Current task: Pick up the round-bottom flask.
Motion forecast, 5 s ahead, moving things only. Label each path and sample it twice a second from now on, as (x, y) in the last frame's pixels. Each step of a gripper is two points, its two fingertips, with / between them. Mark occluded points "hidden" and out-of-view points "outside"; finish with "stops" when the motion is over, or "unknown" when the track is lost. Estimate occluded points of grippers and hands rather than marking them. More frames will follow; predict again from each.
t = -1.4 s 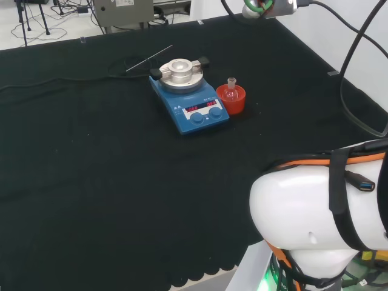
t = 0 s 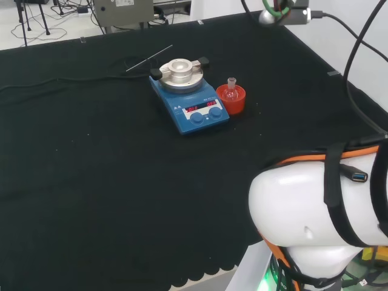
robot gripper: outside outside (234, 17)/(247, 0) (228, 36)/(240, 15) (226, 49)/(237, 28) (228, 68)/(241, 46) (229, 75)/(241, 55) (230, 83)/(241, 64) (229, 87)/(240, 68) (228, 90)/(238, 70) (226, 93)/(235, 73)

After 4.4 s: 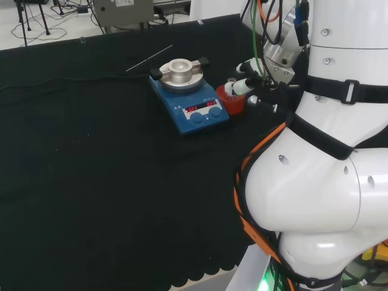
robot gripper: (228, 90)/(238, 70) (226, 93)/(235, 73) (227, 92)/(236, 73) (227, 91)/(235, 74) (226, 91)/(234, 76) (226, 90)/(233, 78) stops

